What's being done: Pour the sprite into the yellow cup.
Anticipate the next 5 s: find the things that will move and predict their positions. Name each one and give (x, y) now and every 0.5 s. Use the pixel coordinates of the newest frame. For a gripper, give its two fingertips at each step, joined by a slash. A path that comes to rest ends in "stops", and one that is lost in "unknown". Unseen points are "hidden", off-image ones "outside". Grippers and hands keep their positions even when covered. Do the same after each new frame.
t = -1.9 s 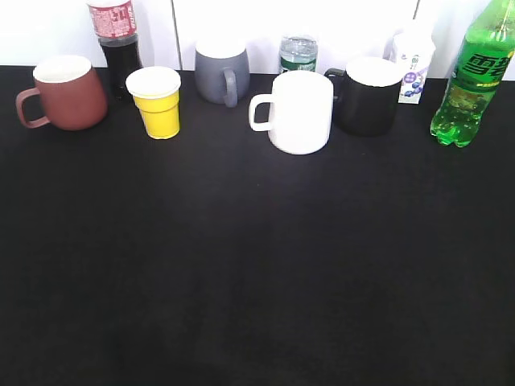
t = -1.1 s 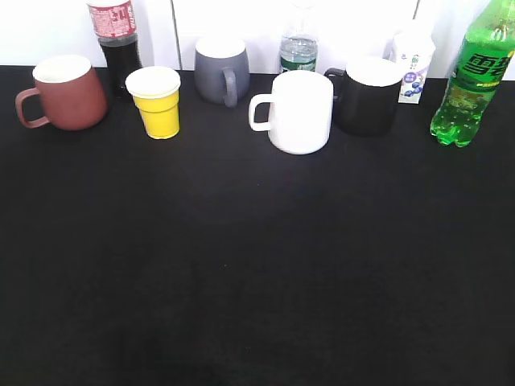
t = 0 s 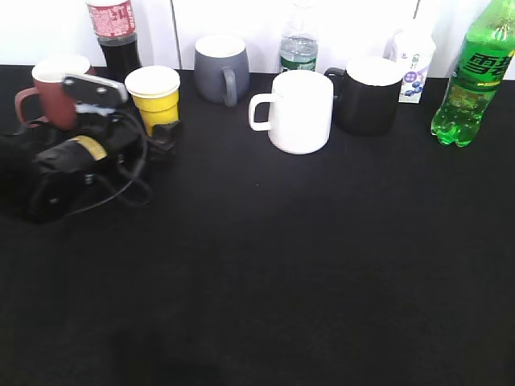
yellow paper cup: (156, 103) (156, 94) (142, 128) (144, 136) (145, 140) (145, 140) (173, 159) (221, 176) (233, 178) stops
green Sprite bottle: (478, 68) (478, 68) (478, 68) (478, 68) (479, 68) (482, 68) (486, 66) (388, 85) (353, 89) (350, 92) (349, 92)
robot's left gripper: (140, 120)/(179, 129) (158, 94)/(184, 98) (152, 128)/(178, 140) (155, 138)/(180, 152) (155, 138)/(180, 152) (155, 139)/(180, 152) (178, 153)/(200, 172) (248, 180)/(268, 205) stops
robot's right gripper: outside outside outside outside (465, 82)/(512, 85) (448, 80)/(484, 80) (452, 73)/(484, 68) (340, 110)/(368, 81) (335, 117)/(351, 81) (348, 94)/(359, 57) (350, 91)/(357, 54)

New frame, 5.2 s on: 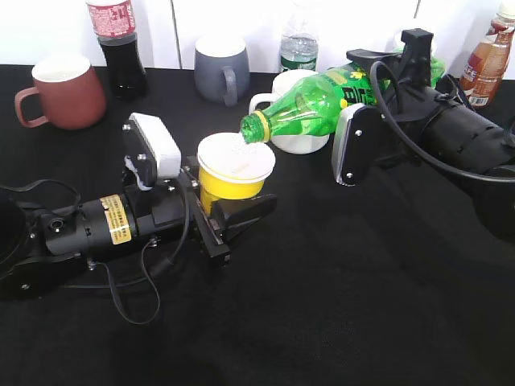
yellow paper cup: (233, 179) (217, 162) (170, 109) (160, 84) (162, 90) (163, 95) stops
green Sprite bottle: (349, 92) (355, 84) (373, 66) (386, 64) (430, 59) (474, 53) (489, 54) (477, 60) stops
robot's left gripper: (250, 178)/(270, 203) (246, 174)/(267, 197) (149, 91)/(179, 100) (168, 90)/(192, 96) (166, 107)/(197, 114) (90, 112)/(131, 122) (61, 106)/(105, 117) (58, 103)/(102, 114) outside/(0, 275) outside outside
robot's right gripper: (350, 91)/(357, 54) (343, 93)/(360, 56) (334, 81)/(366, 75) (335, 80)/(368, 75) (338, 79)/(371, 75) (430, 72)/(465, 73) (448, 68)/(477, 70) (455, 85)/(499, 87) outside outside outside

